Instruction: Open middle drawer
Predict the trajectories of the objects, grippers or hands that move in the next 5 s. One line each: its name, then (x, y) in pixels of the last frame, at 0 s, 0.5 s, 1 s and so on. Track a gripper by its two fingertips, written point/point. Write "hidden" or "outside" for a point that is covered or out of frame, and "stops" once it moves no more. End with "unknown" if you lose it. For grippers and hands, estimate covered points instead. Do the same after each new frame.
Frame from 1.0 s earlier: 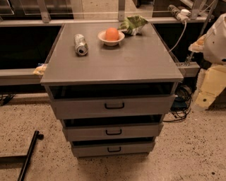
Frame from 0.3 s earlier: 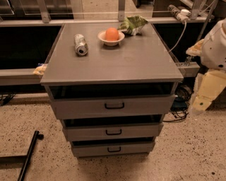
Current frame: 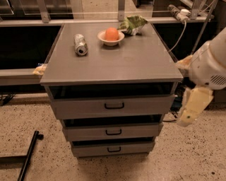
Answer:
robot gripper: (176, 64)/(181, 125) (157, 89)/(162, 145) (146, 105)/(150, 159) (140, 116)/(145, 166) (137, 122)/(144, 170) (133, 123)/(140, 166) (129, 123)/(137, 162) (130, 121)/(137, 158) (131, 119)/(138, 154) (131, 117)/(137, 151) (133, 117)/(138, 148)

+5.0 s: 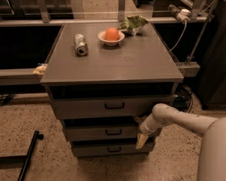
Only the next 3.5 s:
grey drawer with black handle: (113, 129) (113, 129) (113, 130) (113, 131) (113, 134) (113, 137) (113, 140) (113, 142)
robot gripper: (133, 117)/(138, 148) (135, 119)/(140, 151) (137, 120)/(141, 153) (138, 123)/(143, 157) (140, 129)/(145, 164) (142, 134)/(147, 170) (144, 140)/(149, 177) (145, 143)/(150, 180)

